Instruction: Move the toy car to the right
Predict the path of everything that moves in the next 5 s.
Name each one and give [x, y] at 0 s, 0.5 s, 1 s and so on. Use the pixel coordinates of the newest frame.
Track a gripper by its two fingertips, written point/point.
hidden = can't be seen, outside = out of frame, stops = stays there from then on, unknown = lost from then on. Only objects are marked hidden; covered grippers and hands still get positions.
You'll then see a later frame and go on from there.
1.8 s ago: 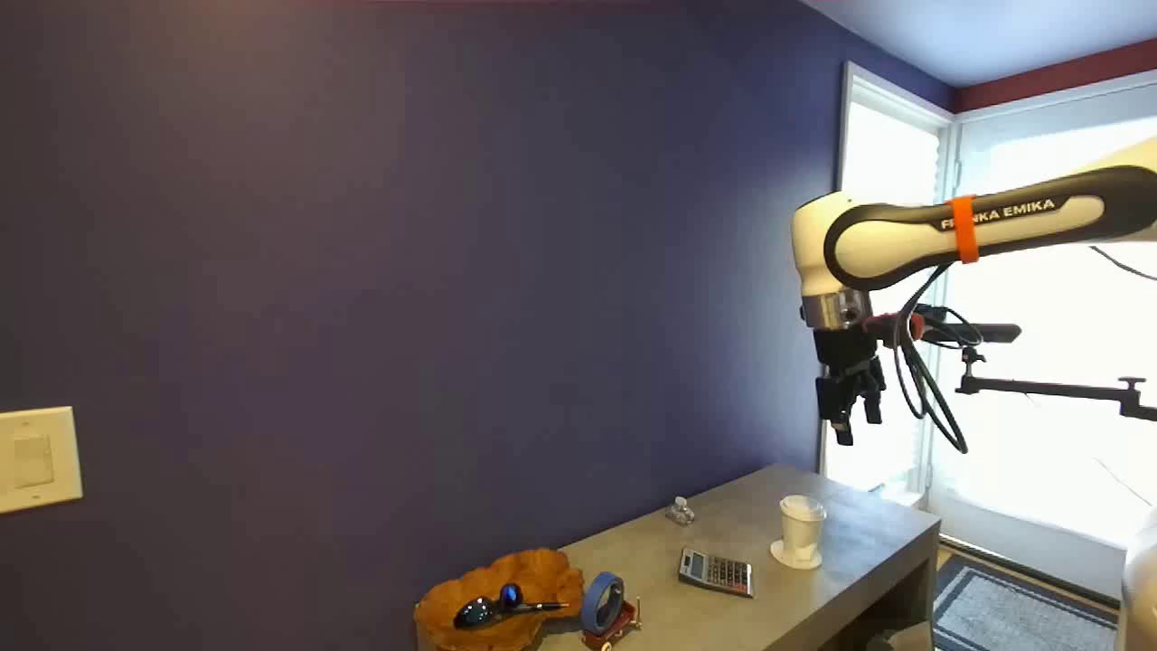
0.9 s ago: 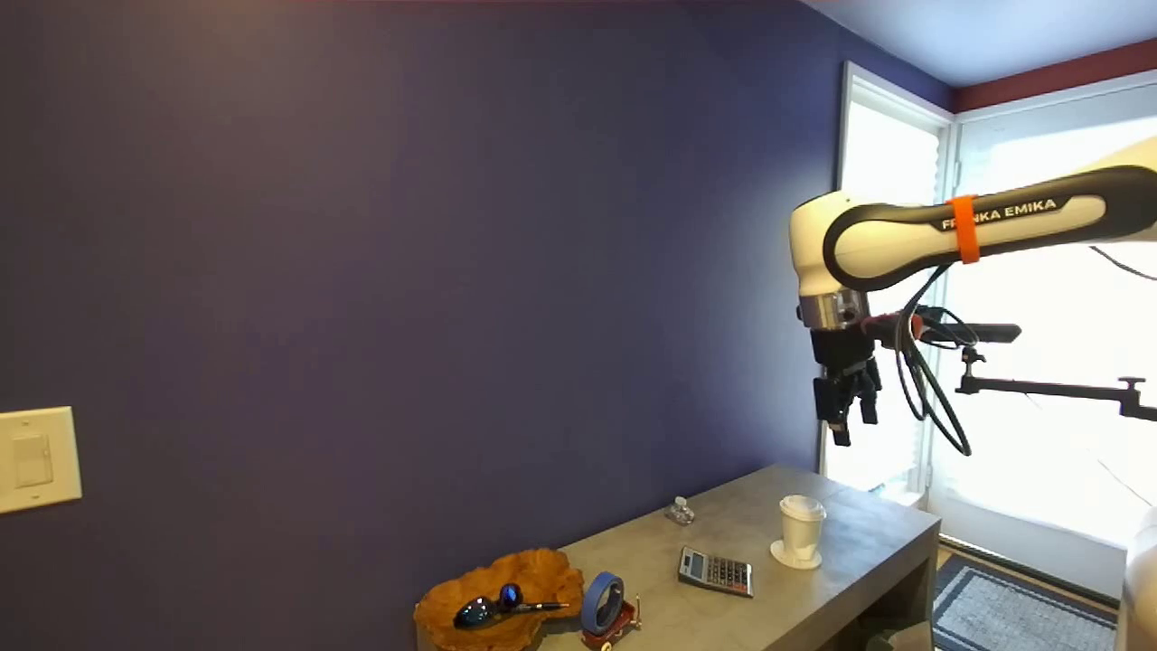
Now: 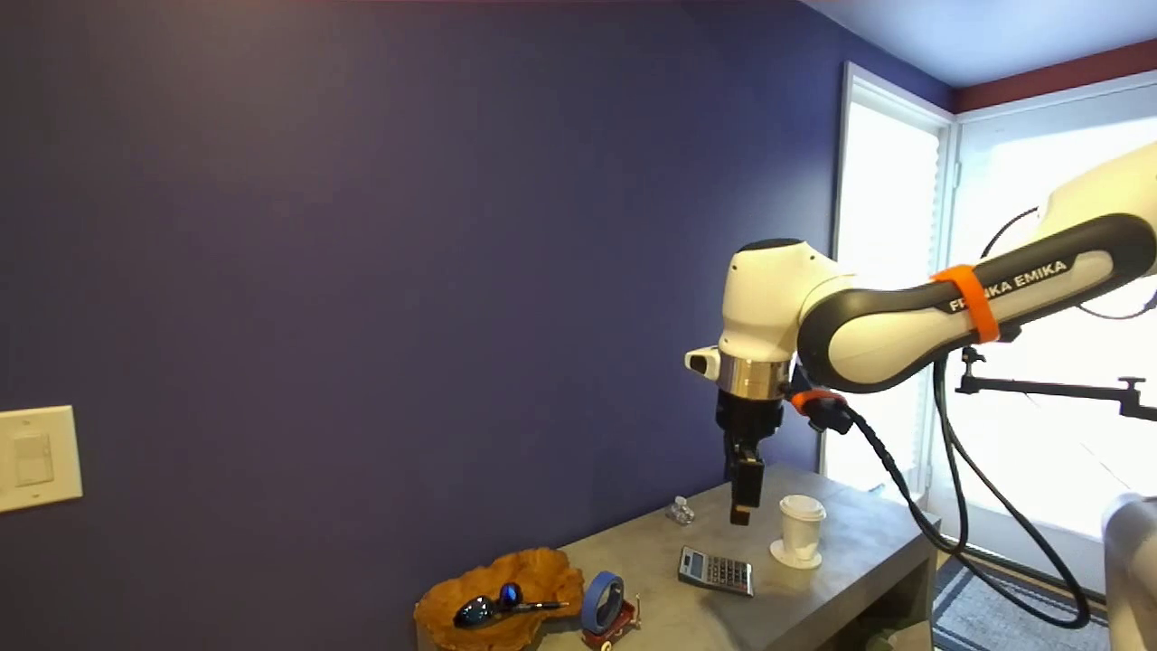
gripper: [732, 478]/[738, 517] [685, 535]/[705, 578] [682, 538]/[704, 582] [660, 560]/[689, 607] [649, 604]/outside [633, 607]/outside [626, 607]/outside [634, 610]/outside [626, 606]/[657, 649] [620, 611]/[640, 640] [619, 614]/[633, 635]

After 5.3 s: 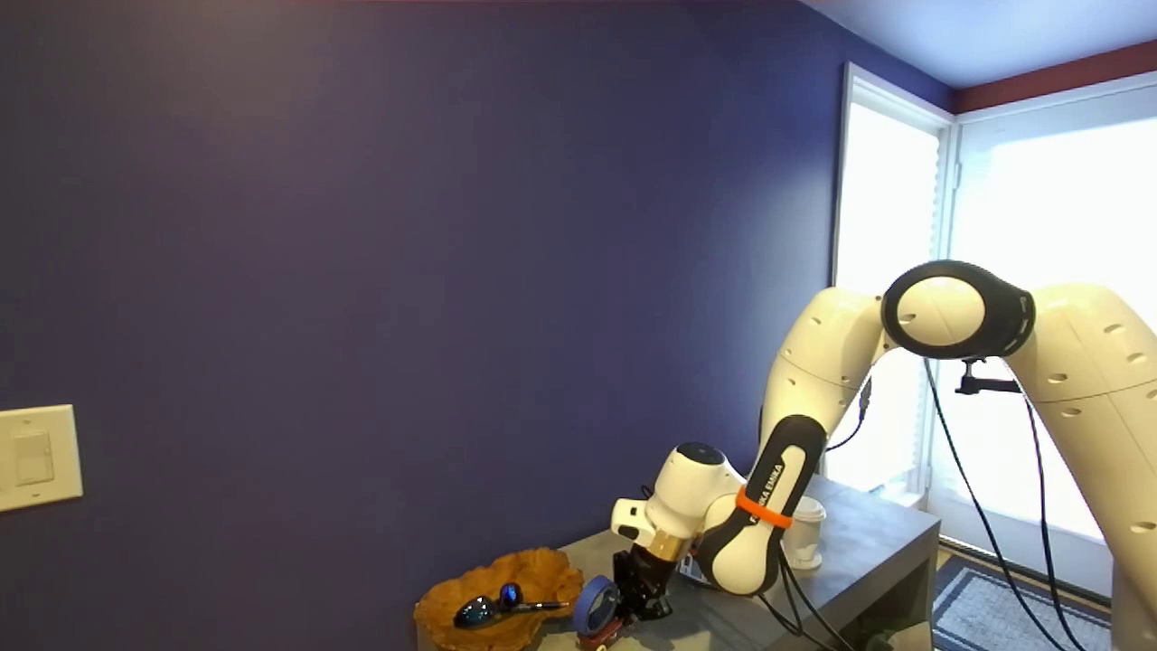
red toy car with blue tape roll: [602, 617] [597, 609] [599, 609] [603, 606] [615, 590] [630, 566] [647, 528] [656, 501] [658, 494] [667, 493] [691, 477]
gripper: [621, 616]/[626, 623] [623, 619]/[624, 621] [624, 619]/[626, 621] [625, 617]/[626, 619] [633, 607]/[635, 609] [649, 583]/[651, 585] [664, 546]/[665, 548] [672, 515]/[673, 517] [677, 511]/[677, 513] [684, 511]/[685, 512] [707, 496]/[707, 498]

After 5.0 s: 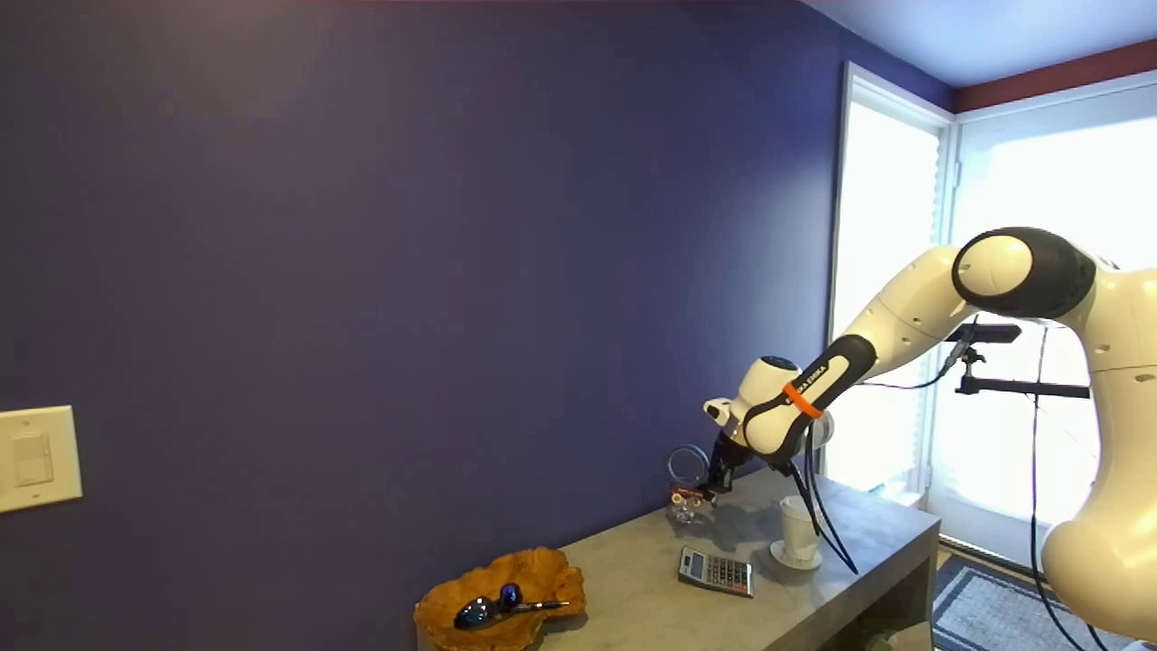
red toy car with blue tape roll: [691, 477] [713, 462] [725, 466] [737, 472] [748, 478] [756, 482] stops
gripper: [707, 496]/[707, 498] [725, 480]/[725, 481] [732, 477]/[731, 478] [746, 489]/[745, 489] [759, 496]/[758, 497] [766, 504]/[765, 505] [766, 503]/[765, 504] [767, 503]/[764, 505] [768, 501]/[764, 505] [770, 497]/[764, 504] [770, 490]/[763, 497]

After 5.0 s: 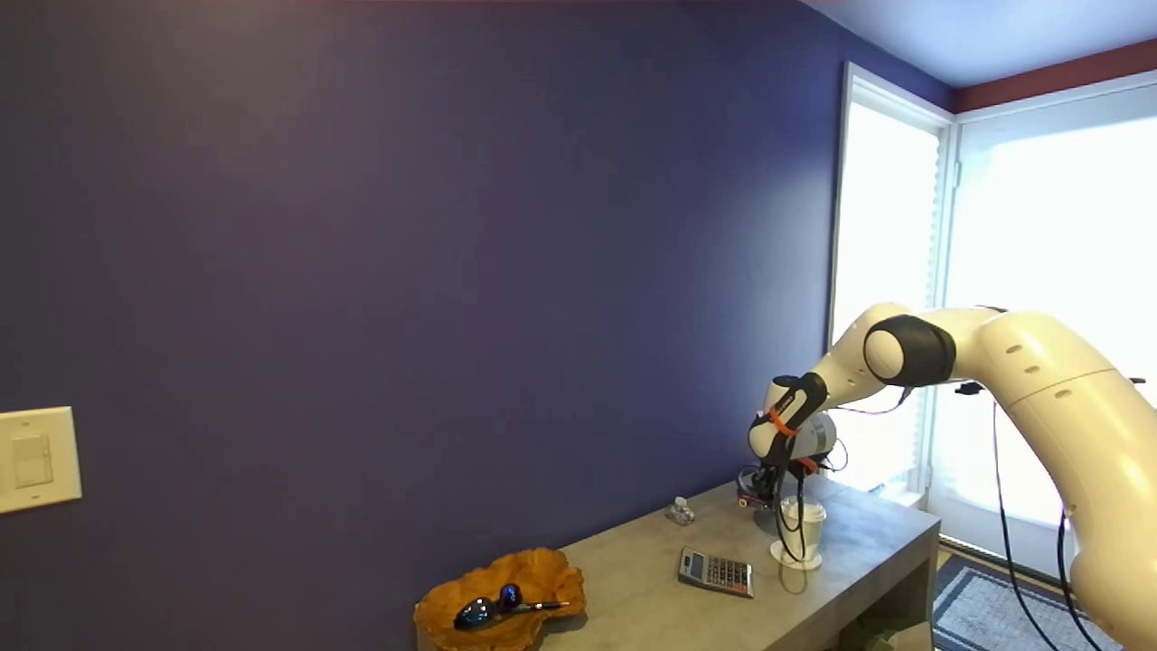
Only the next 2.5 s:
gripper: [770, 490]/[763, 497] [773, 482]/[762, 492] [771, 466]/[754, 480] [769, 434]/[746, 448] [780, 433]/[763, 457] [782, 434]/[764, 458]

